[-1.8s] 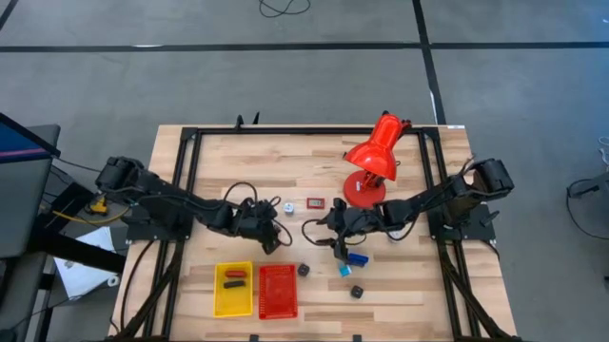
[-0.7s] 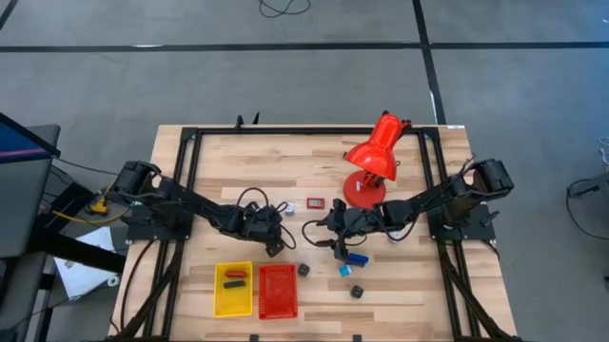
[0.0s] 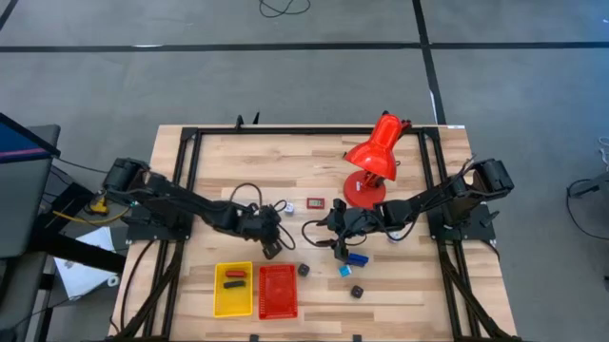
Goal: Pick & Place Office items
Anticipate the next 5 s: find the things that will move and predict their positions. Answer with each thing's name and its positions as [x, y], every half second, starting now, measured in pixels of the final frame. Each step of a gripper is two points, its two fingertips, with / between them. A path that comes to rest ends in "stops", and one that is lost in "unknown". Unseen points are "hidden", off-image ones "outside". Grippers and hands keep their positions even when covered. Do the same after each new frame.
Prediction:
robot's left gripper: [274, 230]/[278, 237] [274, 266]/[273, 276] [273, 275]/[272, 284] [274, 275]/[273, 285] [272, 271]/[271, 281] [272, 270]/[271, 282] [281, 239]/[280, 256] [290, 202]/[292, 222] [291, 198]/[292, 216] [290, 206]/[290, 219] [288, 211]/[288, 218]

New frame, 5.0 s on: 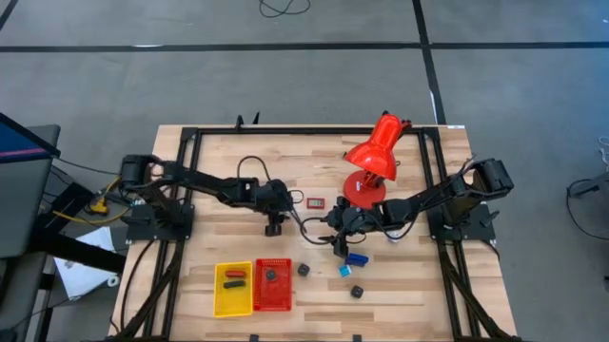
robot's left gripper: [288, 211]/[288, 218] [282, 253]/[280, 261] [286, 267]/[284, 276] [285, 267]/[283, 276] [285, 266]/[282, 276] [285, 264]/[283, 275] [291, 261]/[287, 277] [294, 252]/[290, 274] [295, 252]/[291, 274] [296, 253]/[291, 274] [302, 248]/[299, 268]
robot's right gripper: [318, 238]/[320, 222] [316, 231]/[319, 216] [319, 233]/[323, 218] [320, 235]/[323, 221] [320, 235]/[323, 221] [314, 239]/[315, 223] [317, 260]/[316, 243] [314, 269]/[313, 252] [307, 278]/[307, 261] [308, 278]/[308, 261] [314, 285]/[313, 268]

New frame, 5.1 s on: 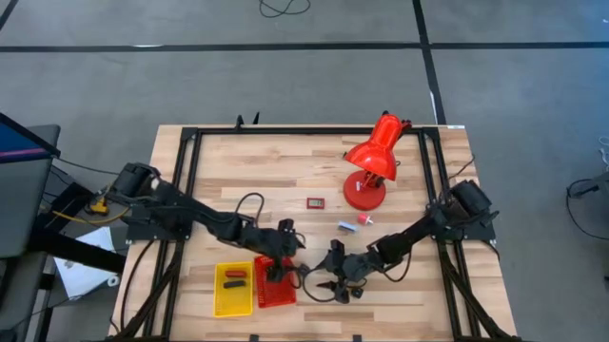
black die: [304, 270] hidden hidden hidden hidden hidden hidden hidden hidden hidden [262, 276]
robot's left gripper: [304, 250]/[300, 270] [310, 261]/[304, 279] [311, 263]/[303, 280] [308, 263]/[301, 279] [307, 268]/[303, 276] [283, 268]/[280, 278] [263, 276]/[261, 286] [262, 274]/[260, 283] [263, 270]/[261, 281] [263, 270]/[261, 282] [267, 261]/[264, 277]
robot's right gripper: [317, 285]/[316, 268] [332, 263]/[335, 248] [332, 260]/[335, 245] [332, 260]/[335, 245] [332, 259]/[335, 244] [332, 257]/[336, 242] stops

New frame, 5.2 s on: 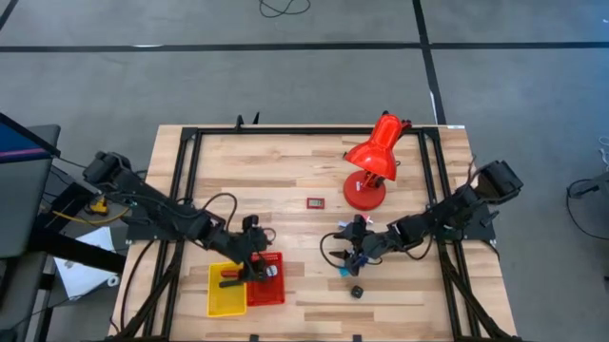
white and blue eraser: [347, 227] [347, 227] [347, 227] [347, 227] [347, 227] [339, 227] [318, 229] [296, 235] hidden hidden [274, 232]
robot's left gripper: [272, 245]/[271, 263] [275, 240]/[274, 258] [275, 240]/[274, 258] [275, 240]/[274, 258] [275, 240]/[274, 258] [276, 238]/[276, 256] [285, 219]/[286, 236] [284, 217]/[285, 235] [282, 221]/[282, 235] [283, 226]/[283, 230] [275, 230]/[275, 233]
robot's right gripper: [329, 253]/[333, 238] [345, 241]/[351, 227] [345, 234]/[350, 219] [351, 231]/[358, 218] [348, 232]/[353, 222] [346, 232]/[347, 229] [321, 230]/[321, 227] [300, 235]/[301, 232] [286, 232]/[287, 229] [284, 233]/[285, 230] [289, 242]/[290, 230]

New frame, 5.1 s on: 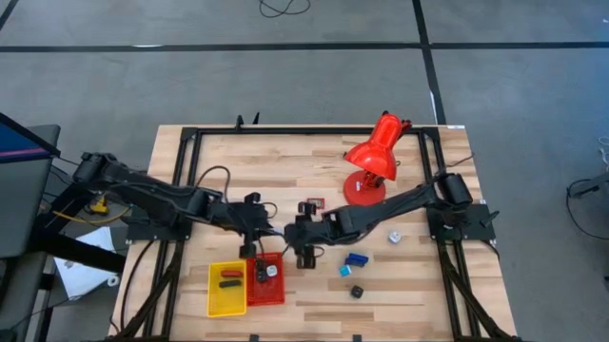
white and blue eraser: [274, 232] [242, 269] [233, 287] [233, 291] [232, 287] stops
robot's left gripper: [274, 230]/[274, 233] [244, 273]/[243, 276] [233, 292]/[233, 295] [234, 291]/[234, 294] [231, 284]/[232, 288] [231, 283]/[231, 289] [228, 284]/[228, 293] [239, 255]/[241, 273] [248, 231]/[254, 252] stops
robot's right gripper: [290, 246]/[291, 232] [305, 249]/[308, 234] [308, 238]/[314, 225] [307, 241]/[312, 228] [307, 241]/[312, 228] [307, 242]/[312, 229] [308, 243]/[313, 230] [313, 226]/[319, 212] [318, 210]/[323, 195] [318, 206]/[321, 191] [316, 212]/[319, 198]

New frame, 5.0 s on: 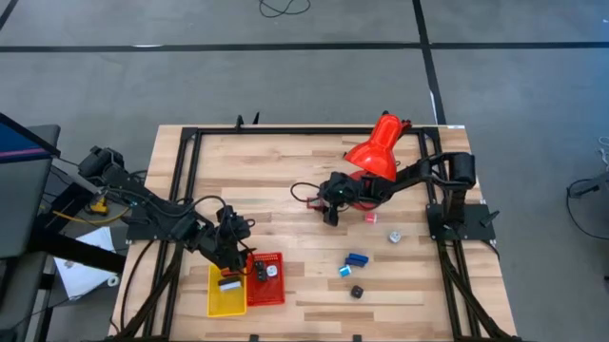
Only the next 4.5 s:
red labelled eraser: [316, 203] [306, 218] [296, 232] [287, 244] [282, 246] [275, 250] [259, 266] [242, 281] [229, 293] [232, 292]
robot's left gripper: [250, 228]/[256, 248] [253, 226]/[260, 246] [275, 222]/[281, 239] [278, 234]/[281, 249] [280, 241]/[281, 248] [280, 243]/[280, 245] [267, 262]/[267, 264] [237, 292]/[236, 295] [226, 294]/[226, 297] [230, 291]/[229, 295]
robot's right gripper: [316, 212]/[319, 199] [317, 216]/[318, 208] [304, 238]/[304, 228] [284, 245]/[281, 236] [283, 247]/[280, 238] [283, 250]/[280, 237] [301, 253]/[298, 233] [301, 240]/[304, 219] [294, 238]/[300, 218] [293, 239]/[299, 218]

